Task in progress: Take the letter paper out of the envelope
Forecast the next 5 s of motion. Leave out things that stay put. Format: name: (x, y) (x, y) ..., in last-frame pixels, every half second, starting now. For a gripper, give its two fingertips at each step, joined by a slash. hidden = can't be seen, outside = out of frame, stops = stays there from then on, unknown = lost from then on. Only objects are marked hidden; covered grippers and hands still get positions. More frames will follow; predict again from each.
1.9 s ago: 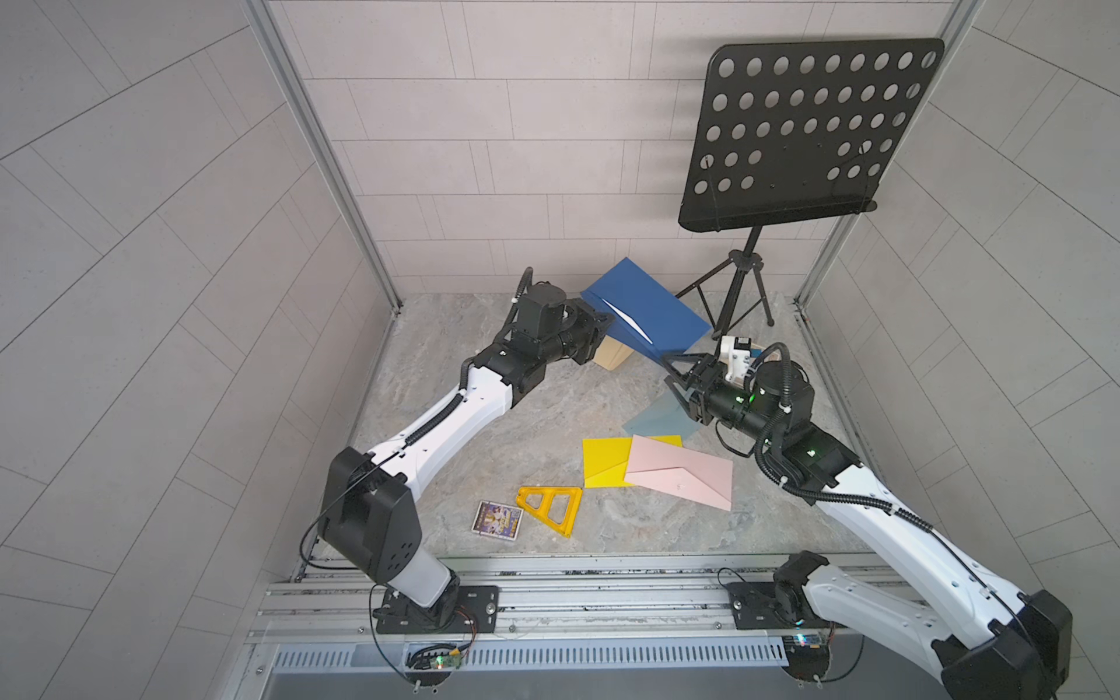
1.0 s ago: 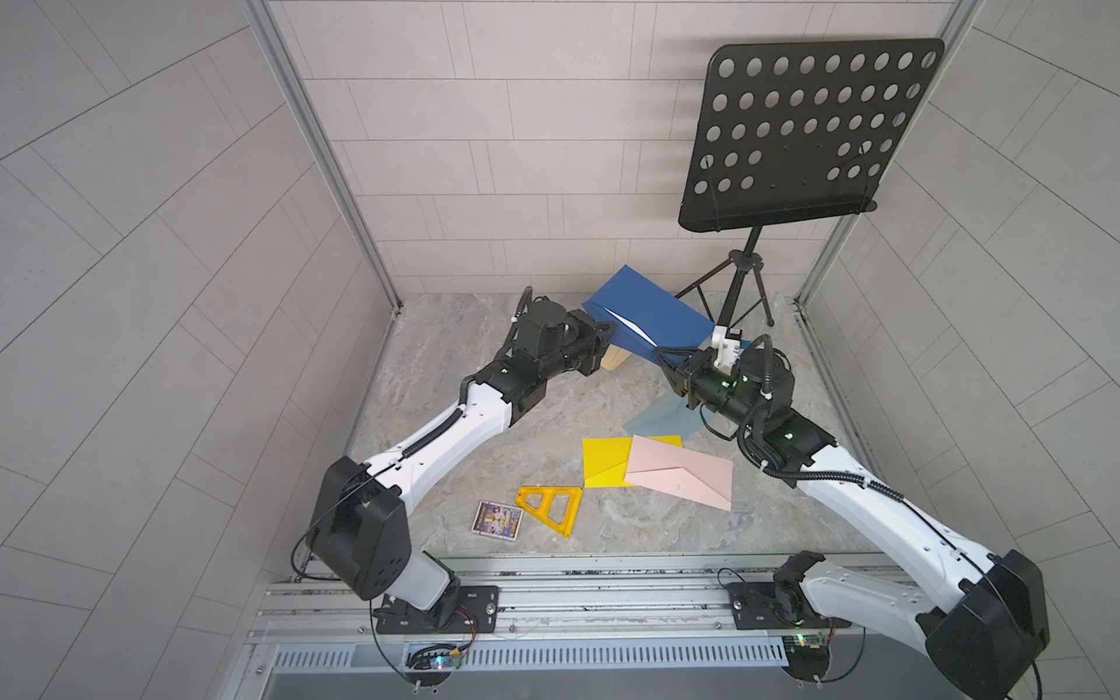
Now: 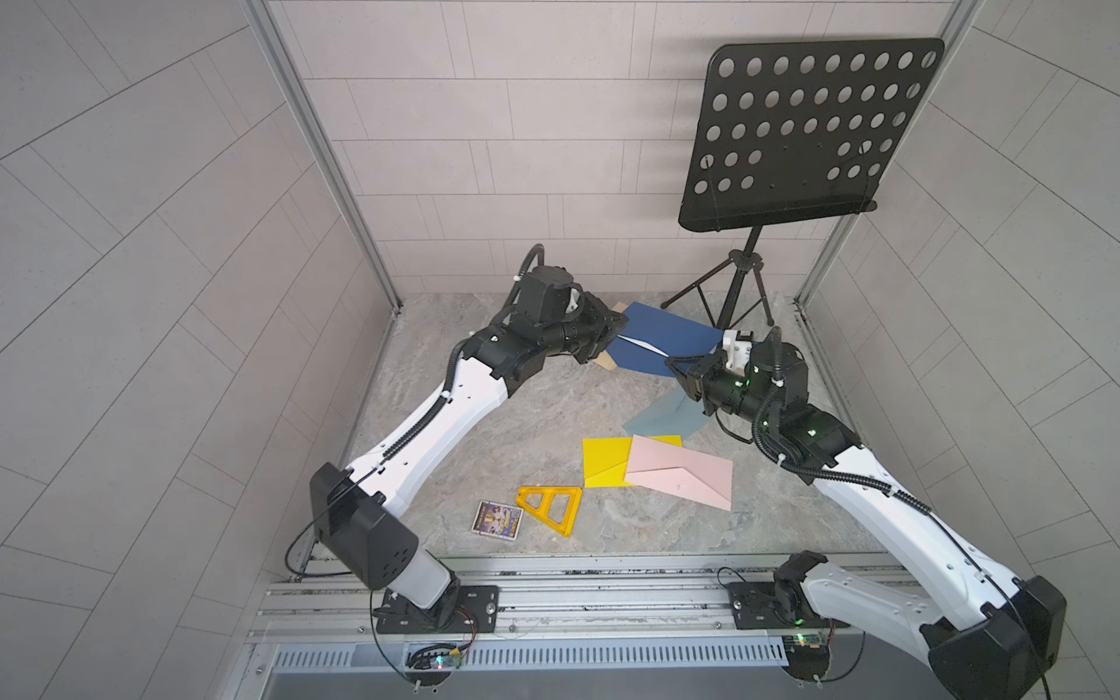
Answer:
dark blue envelope: (661, 339) (664, 345) (667, 350) (670, 355) (670, 363) (670, 363) (670, 366) (669, 373) (670, 379) (670, 378) (660, 371)
cream letter paper: (658, 341) (660, 346) (663, 352) (665, 357) (665, 364) (665, 365) (665, 368) (665, 375) (666, 380) (667, 380) (656, 371)
left gripper: (627, 318)/(623, 325) (631, 330)/(628, 339) (636, 342)/(632, 352) (641, 353)/(637, 366) (639, 359)/(635, 369) (640, 358)/(636, 368) (641, 360)/(638, 370) (642, 366)/(639, 375) (642, 367)/(637, 382) (644, 369)/(639, 380) (588, 324)/(579, 350)
right gripper: (667, 359)/(669, 364) (666, 359)/(668, 365) (666, 360)/(667, 365) (665, 360)/(667, 366) (666, 372)/(668, 377) (667, 373)/(669, 379) (667, 377)/(669, 383) (668, 385)/(670, 390) stops

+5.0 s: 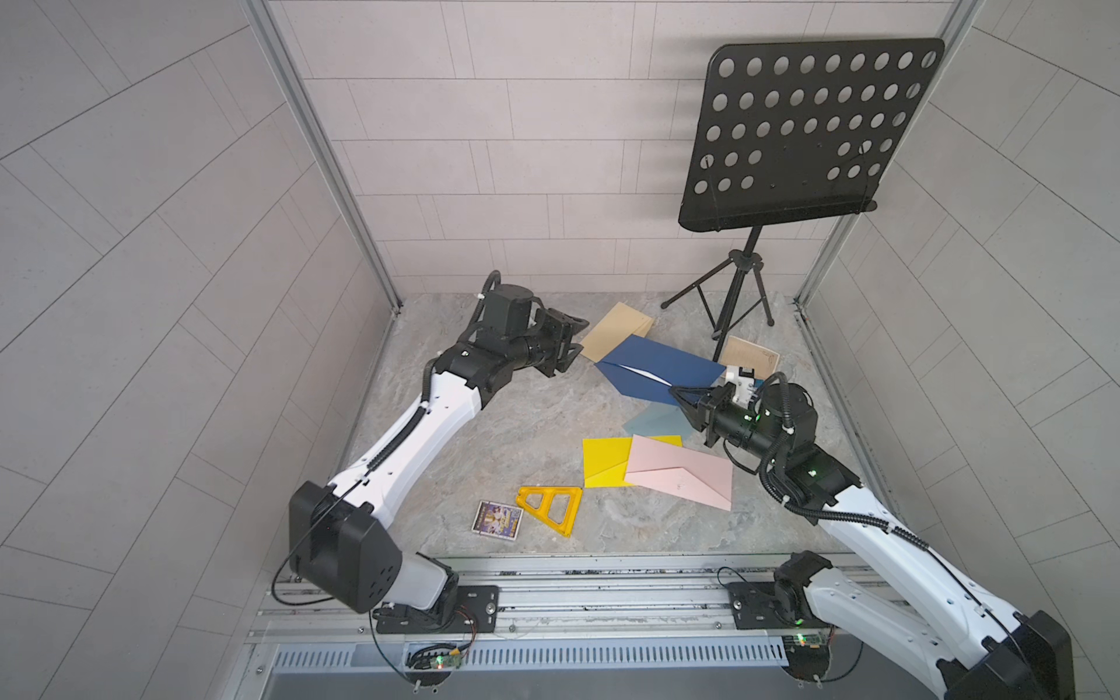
dark blue envelope: (660, 371) (656, 356) (655, 348) (655, 346) (654, 349) (639, 352) (619, 356) (619, 361) (621, 362) stops
cream letter paper: (656, 371) (652, 358) (651, 350) (651, 348) (650, 349) (637, 352) (617, 356) (617, 360) stops
left gripper: (588, 324)/(579, 350) (604, 347)/(594, 375) (612, 339)/(603, 356) (615, 336)/(609, 345) (613, 329)/(610, 337) (604, 327)/(601, 334) (593, 327)/(589, 334) (596, 331)/(593, 338) stops
right gripper: (669, 387)/(670, 392) (663, 370)/(665, 376) (664, 363)/(666, 368) (664, 360)/(666, 366) (662, 365)/(664, 371) (670, 380)/(671, 386) (654, 393)/(656, 399) (615, 385)/(619, 392) (613, 363)/(618, 370) stops

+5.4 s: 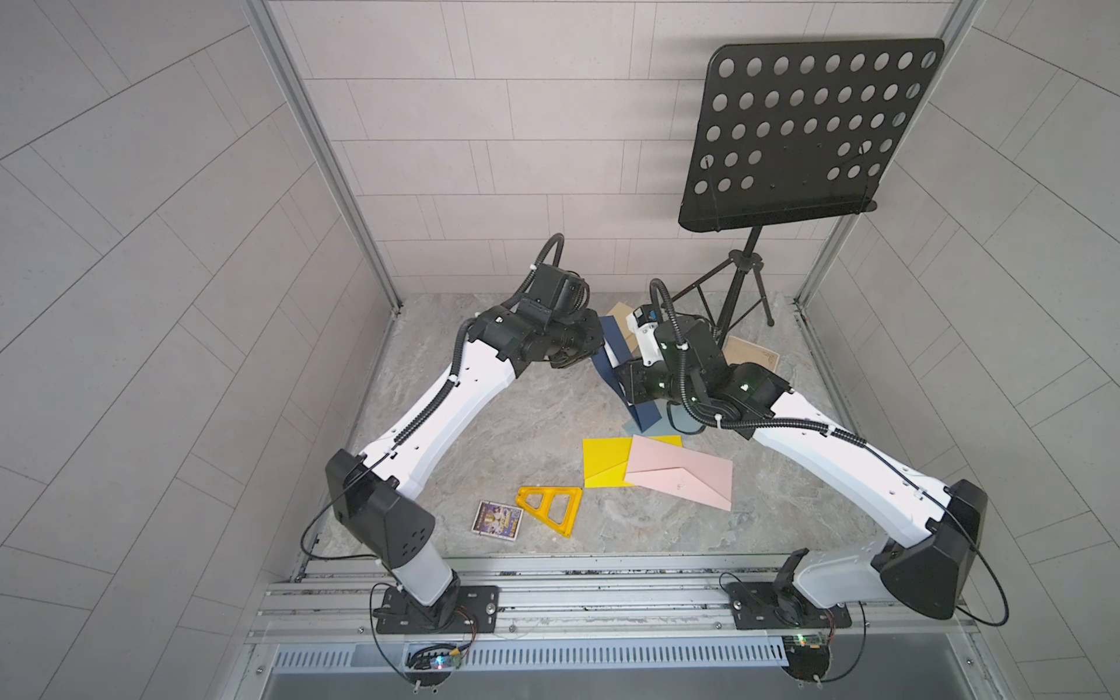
dark blue envelope: (623, 373) (621, 373) (621, 371) (624, 371) (622, 373) (602, 366) (565, 339) (551, 326) (537, 313) stops
cream letter paper: (621, 367) (620, 367) (622, 366) (625, 367) (623, 369) (633, 382) (661, 387) (652, 385) (642, 383) (628, 376) (619, 339)
left gripper: (602, 334)/(599, 341) (602, 334)/(599, 341) (603, 334)/(600, 341) (605, 334)/(602, 341) (605, 331)/(602, 338) (590, 329)/(587, 336) (548, 320)/(544, 327) (530, 321)/(527, 333) (513, 322)/(509, 339) (506, 329)/(504, 352) (574, 329)/(560, 359)
right gripper: (614, 366)/(618, 374) (613, 367)/(618, 376) (614, 365)/(619, 374) (611, 369)/(616, 376) (609, 369)/(614, 376) (624, 377)/(628, 383) (665, 378)/(665, 383) (657, 377)/(657, 381) (649, 376)/(649, 380) (635, 367)/(635, 371) (628, 334)/(628, 338)

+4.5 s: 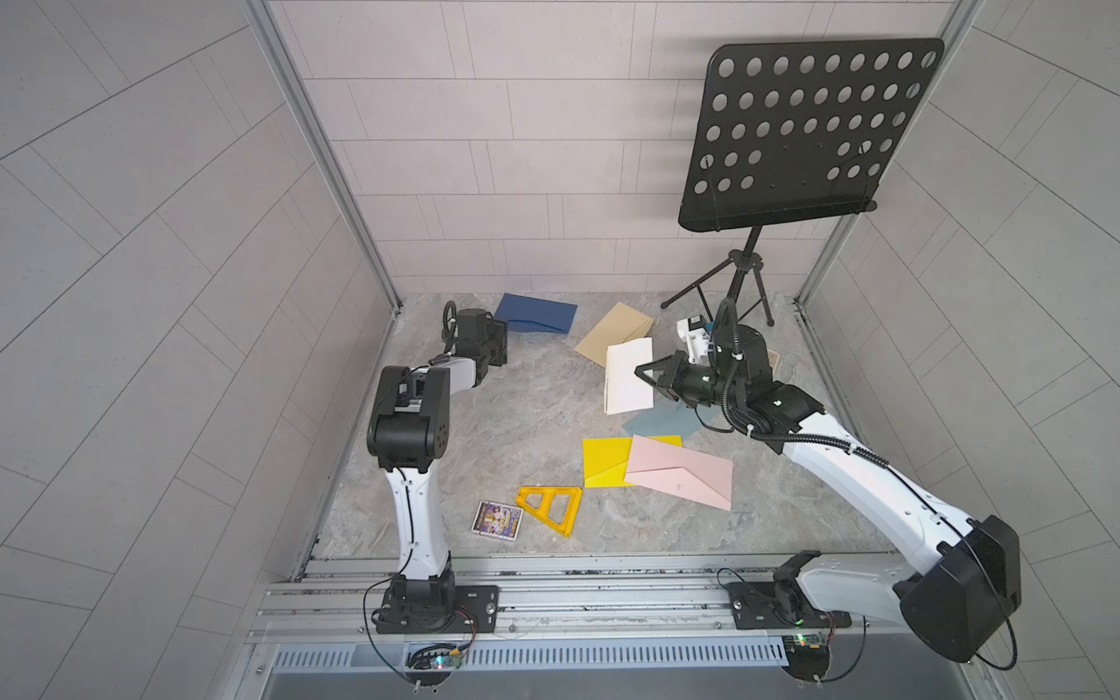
cream letter paper: (628, 376) (619, 339) (620, 329) (621, 318) (613, 329) (614, 336) (614, 335) (613, 335) (606, 334) (591, 333) (575, 328)
left gripper: (506, 329)/(504, 352) (574, 329)/(560, 359) (577, 332)/(567, 358) (579, 336)/(574, 357) (583, 332)/(579, 352) (577, 329)/(572, 350) (581, 333)/(577, 351) (585, 336)/(581, 351) (582, 340)/(581, 348) (571, 339)/(571, 345) (562, 331)/(562, 336)
right gripper: (635, 367)/(635, 371) (628, 334)/(628, 338) (630, 323)/(630, 326) (632, 311)/(632, 315) (623, 320)/(623, 324) (623, 327)/(623, 332) (622, 326)/(622, 330) (620, 324)/(620, 328) (620, 329)/(621, 336) (621, 338)/(626, 355) (621, 363)/(635, 385)

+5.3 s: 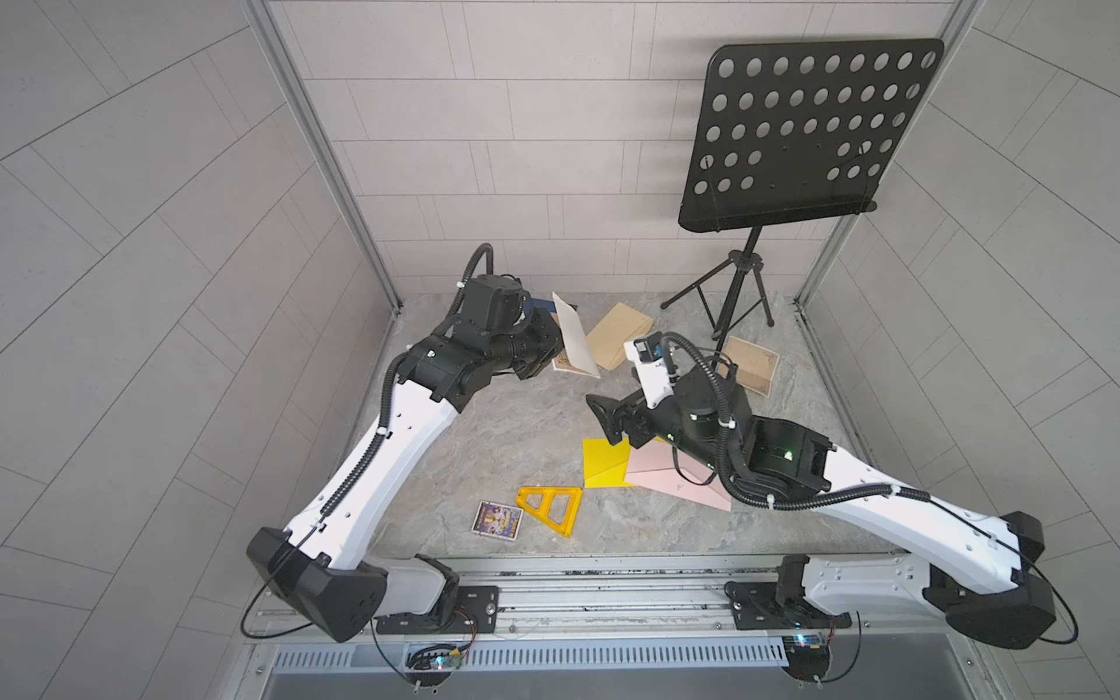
cream letter paper: (572, 339) (574, 339) (577, 337) (582, 334) (585, 332) (587, 331) (595, 330) (606, 329) (616, 327) (618, 345) (618, 365)
left gripper: (562, 338)/(562, 343) (565, 338)/(565, 343) (567, 339)/(567, 344) (571, 336)/(571, 342) (575, 334)/(575, 339) (584, 331)/(584, 335) (589, 328)/(589, 332) (591, 327)/(591, 330) (593, 326)/(593, 329) (598, 338)/(598, 341) (603, 352)/(603, 355)
right gripper: (586, 397)/(604, 423) (574, 380)/(591, 408) (595, 370)/(608, 397) (603, 371)/(615, 399) (582, 371)/(596, 400) (590, 355)/(598, 370) (603, 346)/(607, 354) (612, 341)/(616, 347) (622, 335)/(624, 340) (627, 348)/(628, 353) (631, 364)/(631, 368)

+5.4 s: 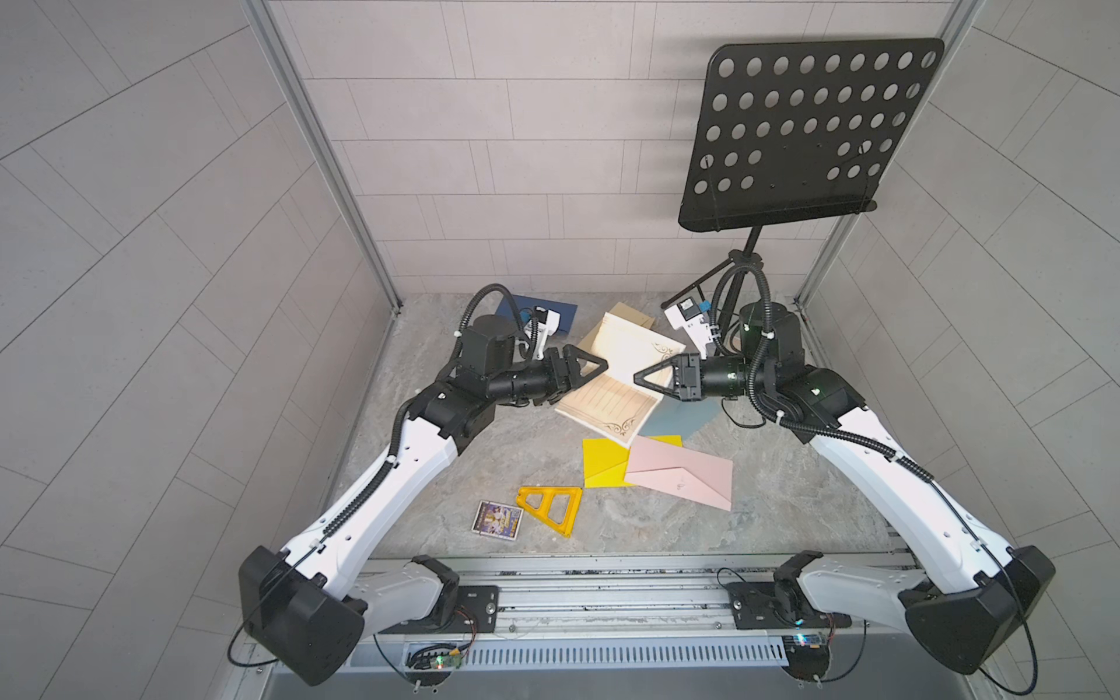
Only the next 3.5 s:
cream letter paper: (618, 380) (618, 378) (618, 373) (619, 364) (663, 385) (718, 414) (760, 438) (756, 439)
left gripper: (607, 362)/(607, 366) (606, 362)/(606, 366) (607, 357)/(607, 360) (610, 348)/(610, 352) (610, 363)/(610, 367) (609, 383)/(609, 388) (609, 400)/(609, 405) (608, 404)/(608, 409)
right gripper: (633, 376)/(633, 380) (629, 369)/(629, 372) (626, 364)/(626, 367) (625, 361)/(625, 365) (669, 378)/(670, 382) (725, 400)/(728, 405) (770, 420)/(773, 425) (767, 429)/(771, 434)

